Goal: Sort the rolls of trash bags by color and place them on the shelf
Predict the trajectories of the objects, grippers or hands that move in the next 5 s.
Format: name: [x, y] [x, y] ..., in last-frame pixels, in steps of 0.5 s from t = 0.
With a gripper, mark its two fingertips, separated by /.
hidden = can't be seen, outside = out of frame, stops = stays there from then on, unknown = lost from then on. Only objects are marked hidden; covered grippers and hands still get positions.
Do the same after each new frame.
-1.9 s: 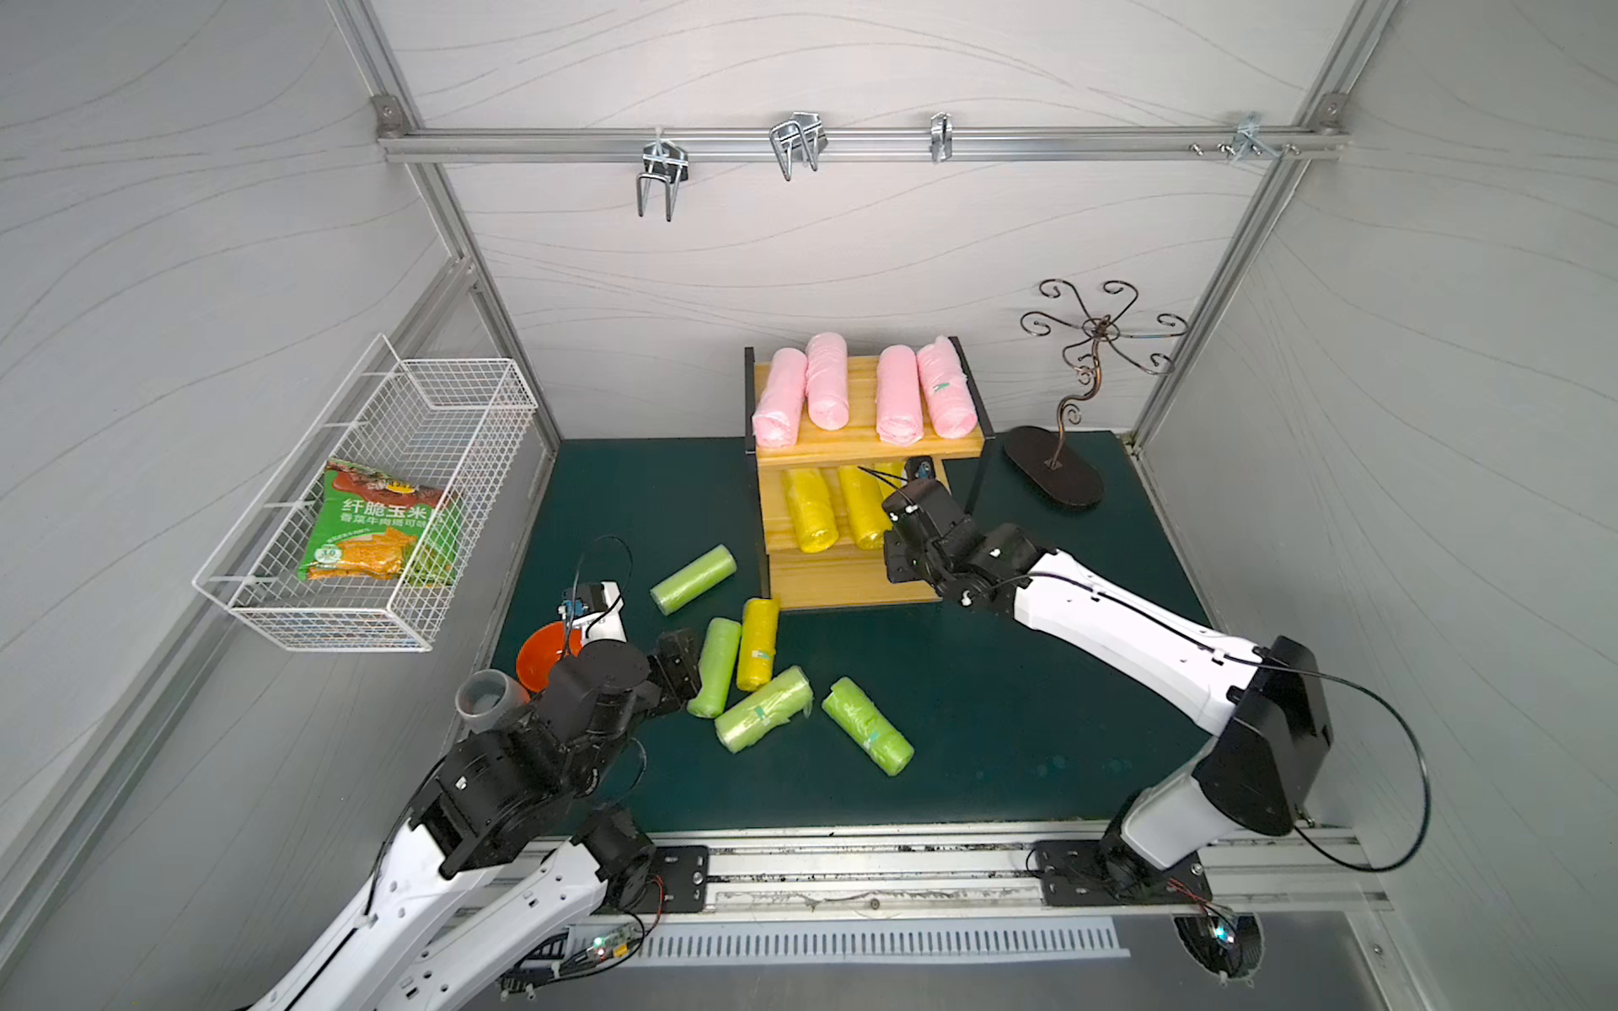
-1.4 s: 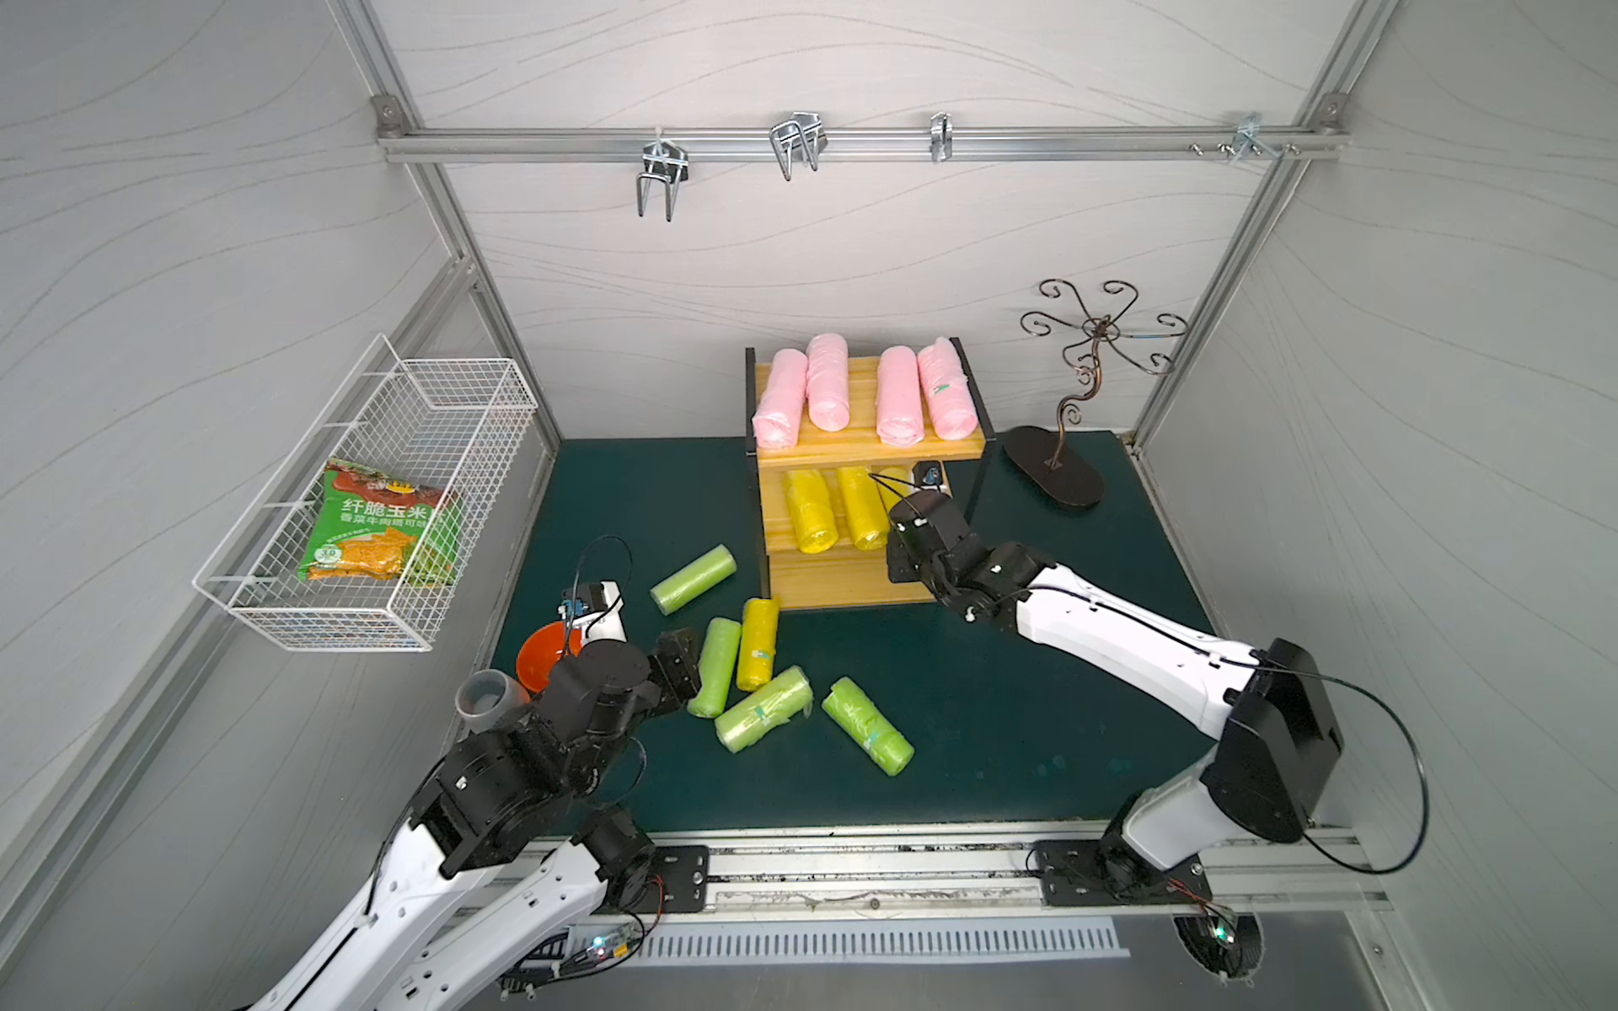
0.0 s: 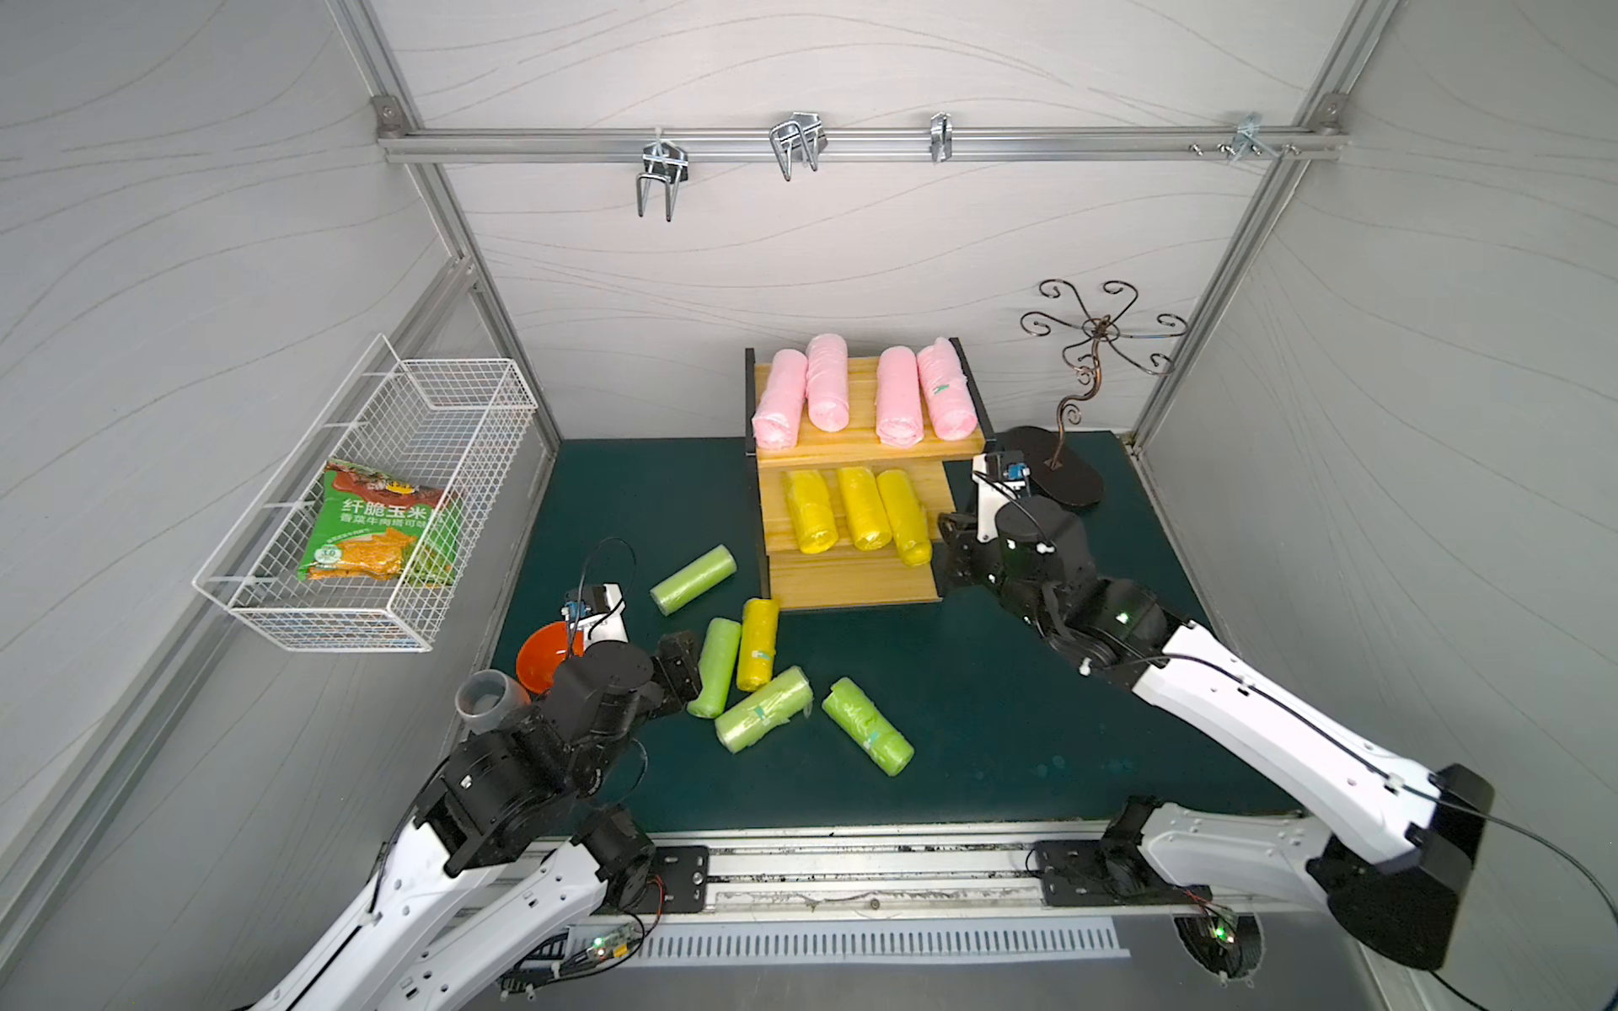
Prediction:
robot's left gripper: [635, 653]/[693, 635] [636, 653]/[692, 636] [635, 653]/[691, 636] [634, 653]/[691, 636] [635, 656]/[692, 639] [646, 659]/[706, 643] [706, 679]/[769, 670] [732, 664]/[785, 657] [738, 640]/[782, 636] [753, 640]/[779, 637] [743, 650]/[767, 643]
robot's right gripper: [943, 519]/[951, 518] [940, 573]/[940, 573] [919, 578]/[919, 578] [908, 561]/[908, 561] [903, 555]/[903, 555] [919, 580]/[947, 578] [954, 622]/[987, 617] [955, 639]/[988, 632] stops

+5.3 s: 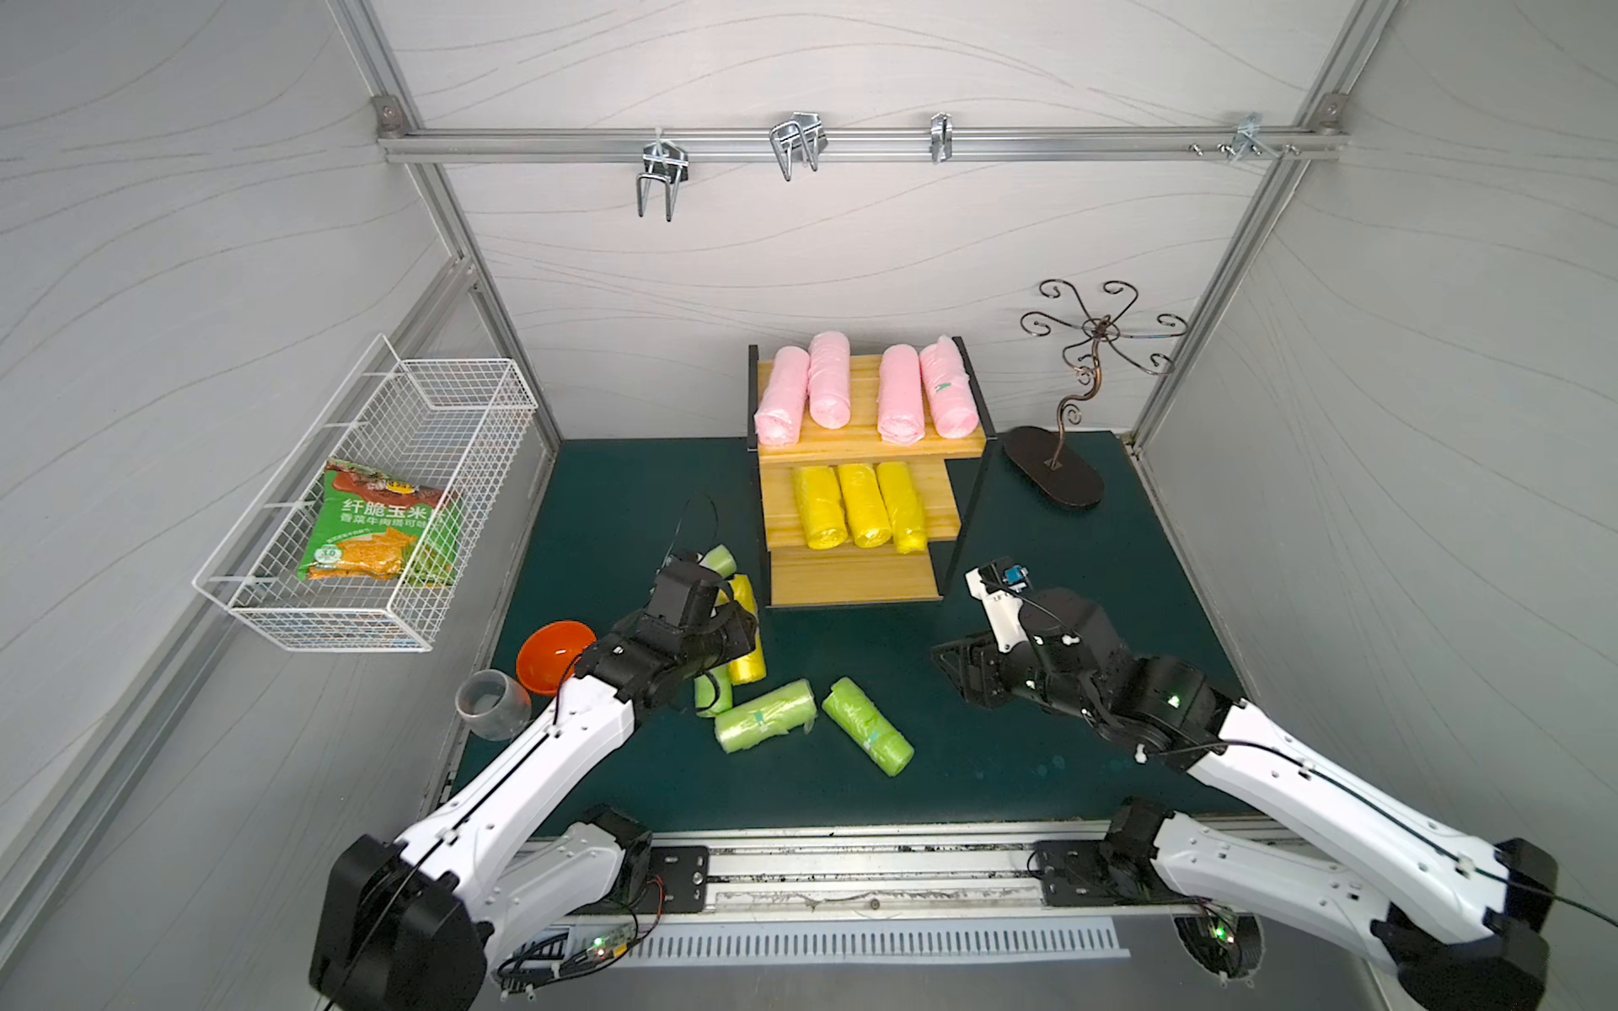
yellow trash bag roll: [743, 629] [730, 633] [740, 619] [745, 619] [746, 621] [744, 620] [756, 619] [854, 582] [931, 543] [947, 517] [940, 499]
robot's right gripper: [933, 654]/[966, 641] [840, 691]/[872, 662] [792, 698]/[820, 668] [773, 666]/[798, 650] [761, 659]/[781, 650] [759, 661]/[769, 657] [765, 663]/[778, 658] [865, 625]/[886, 612] [943, 596]/[967, 583] [945, 572]/[968, 559] [924, 546]/[946, 534]

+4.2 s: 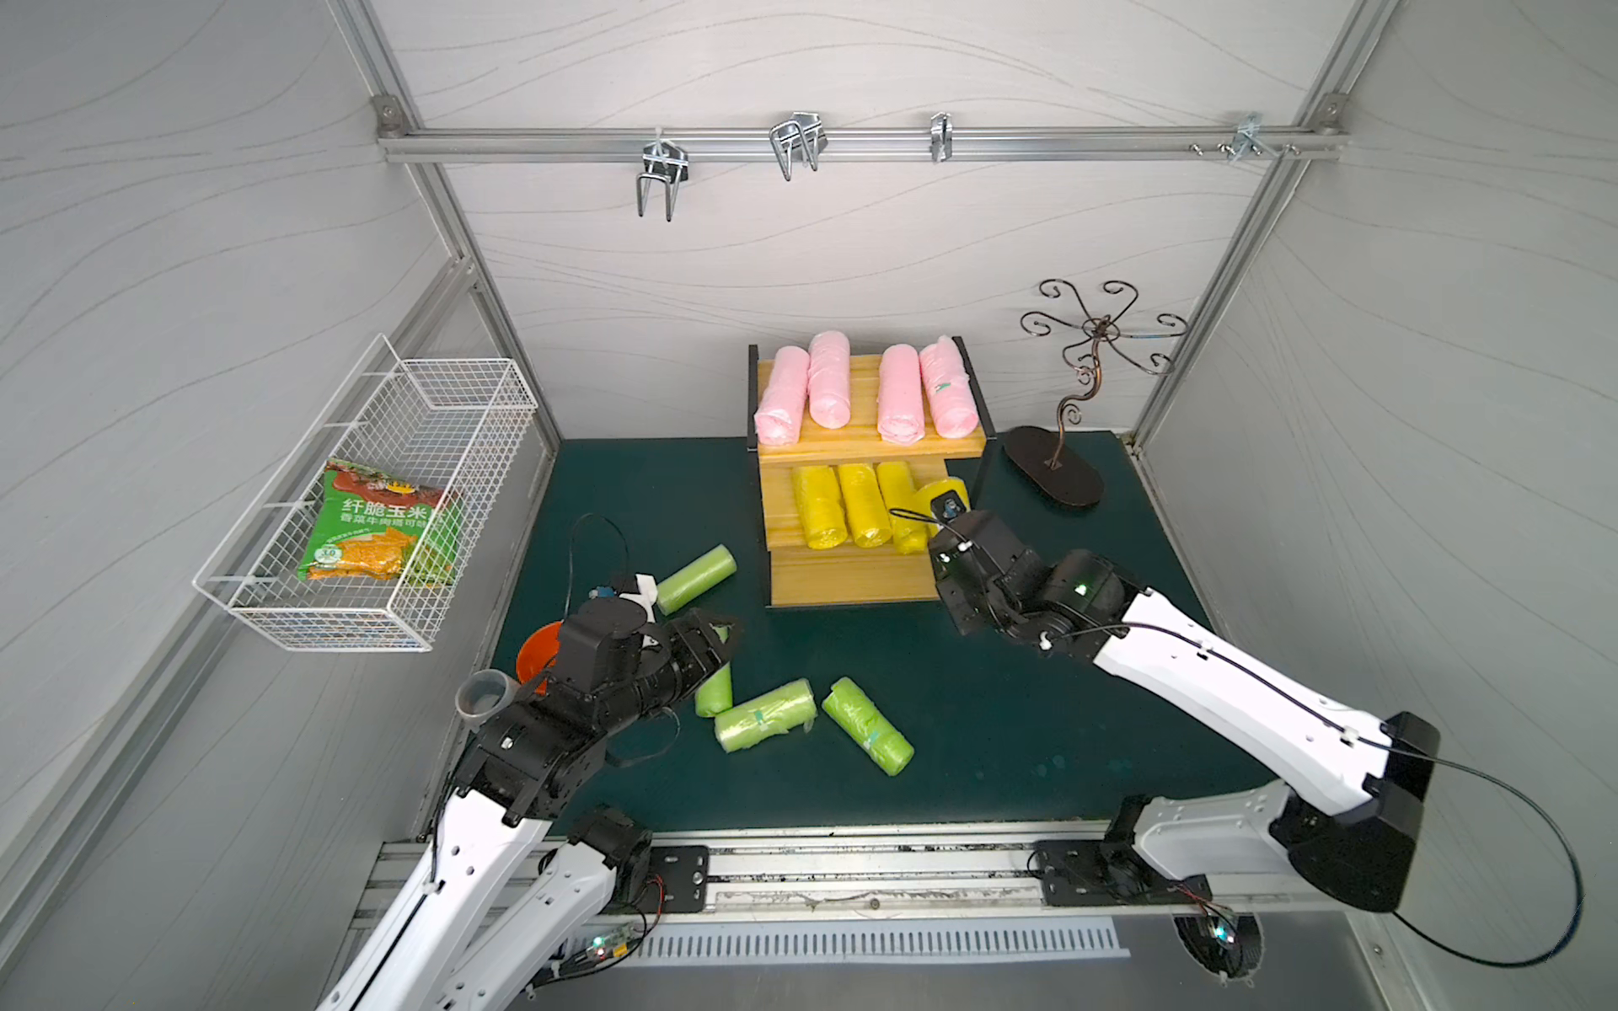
yellow trash bag roll: [951, 528] [944, 510] [938, 491] [935, 485] [937, 498] [940, 509] stops
robot's right gripper: [955, 579]/[979, 566] [939, 565]/[961, 552] [921, 540]/[943, 527] [930, 540]/[952, 528] [919, 543]/[957, 523] [918, 543]/[964, 522] [1032, 506]/[1058, 507] [1019, 499]/[1019, 500] [976, 471]/[976, 471] [955, 469]/[955, 469] [942, 460]/[943, 460]

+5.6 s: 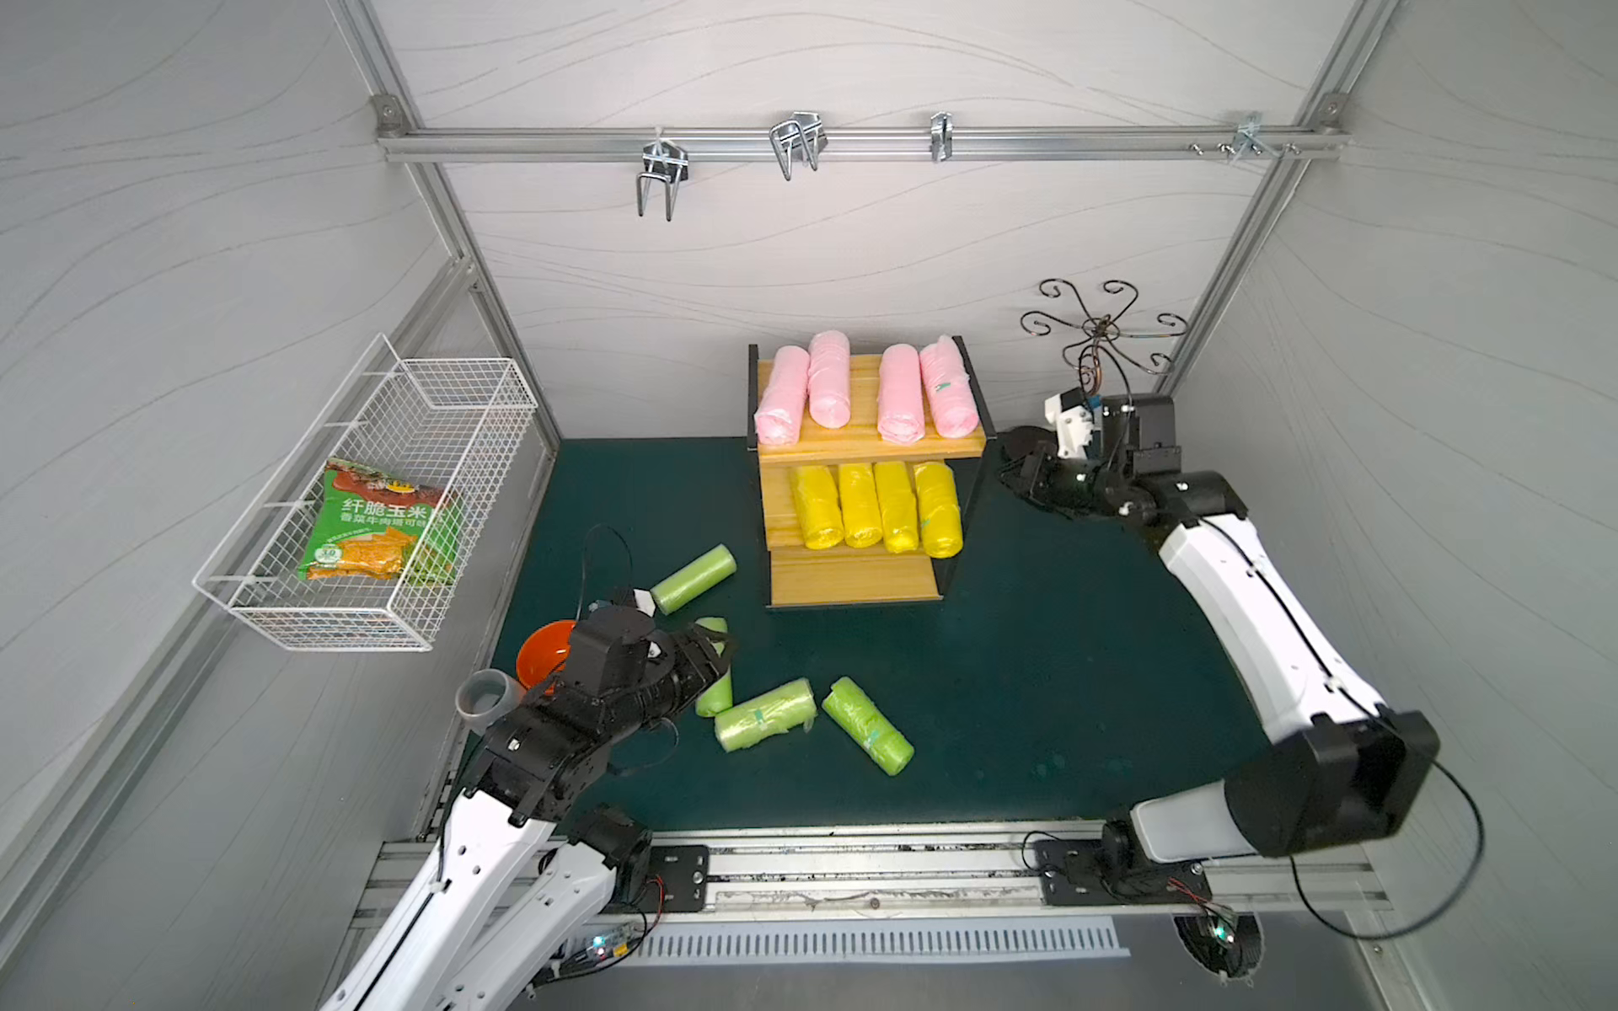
robot's right gripper: [992, 477]/[992, 477] [962, 578]/[963, 579] [939, 575]/[939, 575] [938, 551]/[938, 551] [934, 537]/[934, 537] [945, 532]/[945, 532] [946, 520]/[946, 520] [944, 519]/[968, 524] [920, 641]/[961, 626] [892, 743]/[937, 714] [866, 753]/[909, 727]

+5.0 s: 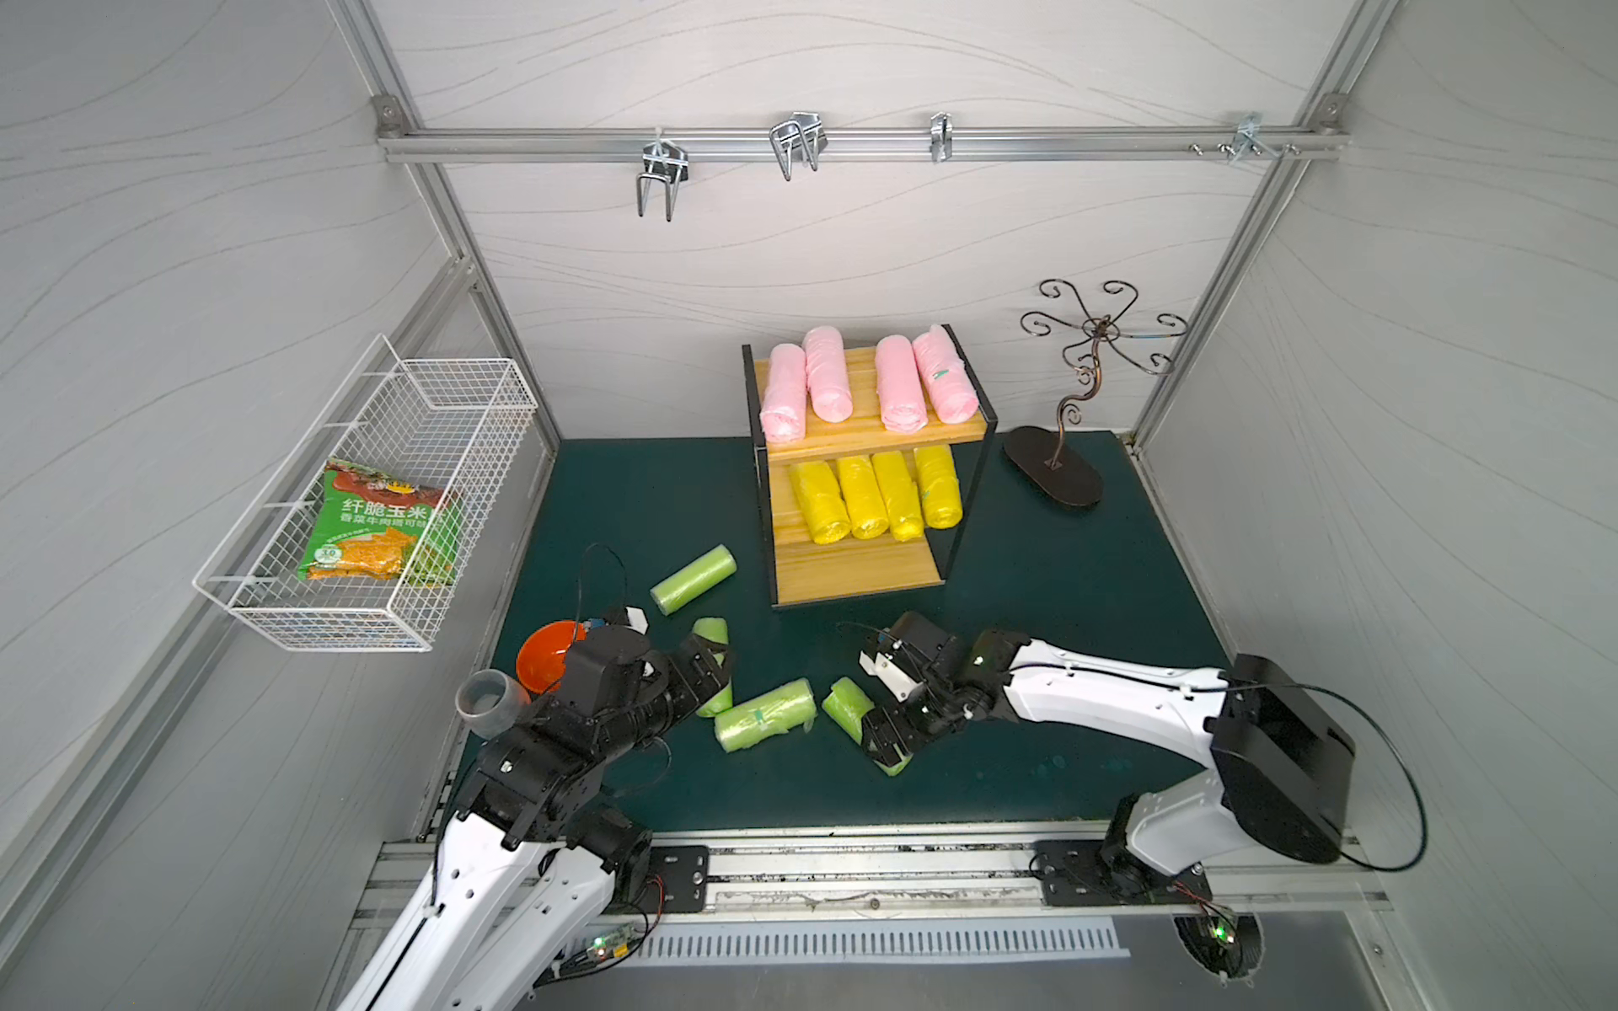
green trash bag roll: [867, 725] [876, 715] [905, 670] [917, 602] [908, 570] stops
robot's left gripper: [685, 691]/[731, 651] [686, 691]/[731, 652] [683, 697]/[728, 659] [680, 696]/[724, 659] [680, 702]/[726, 665] [678, 703]/[725, 666] [678, 703]/[725, 666] [669, 713]/[715, 678] stops
robot's right gripper: [865, 754]/[909, 728] [876, 755]/[888, 750] [913, 696]/[933, 691] [908, 633]/[928, 631] [902, 595]/[922, 593] [898, 592]/[934, 590] [912, 608]/[959, 612] [902, 609]/[940, 613] [881, 625]/[924, 623] [880, 604]/[925, 607] [901, 599]/[945, 604]

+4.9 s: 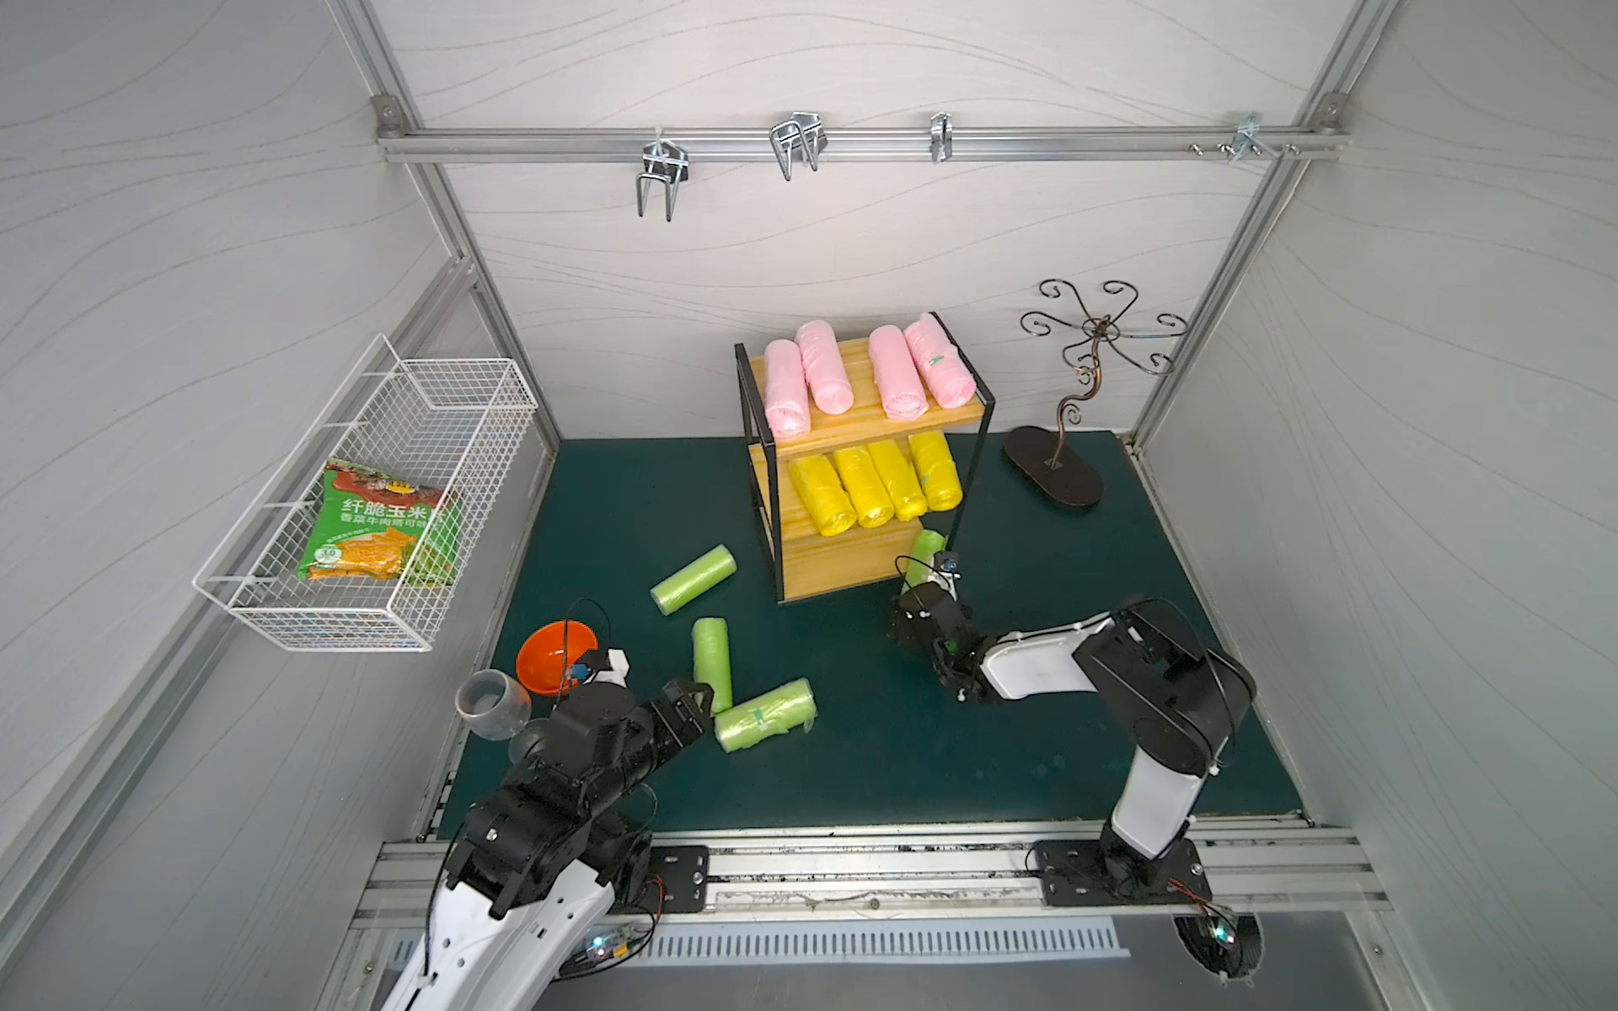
green trash bag roll: [918, 569] [918, 567] [919, 565] [903, 564] [903, 556] [887, 551] [843, 560] [816, 563] stops
robot's right gripper: [898, 600]/[943, 606] [909, 594]/[928, 596] [918, 593]/[937, 593] [901, 591]/[919, 588] [894, 578]/[911, 579] [876, 567]/[890, 572] [833, 583]/[844, 589] [811, 584]/[821, 590] [799, 580]/[809, 586] [795, 580]/[817, 590] [824, 607]/[849, 613]

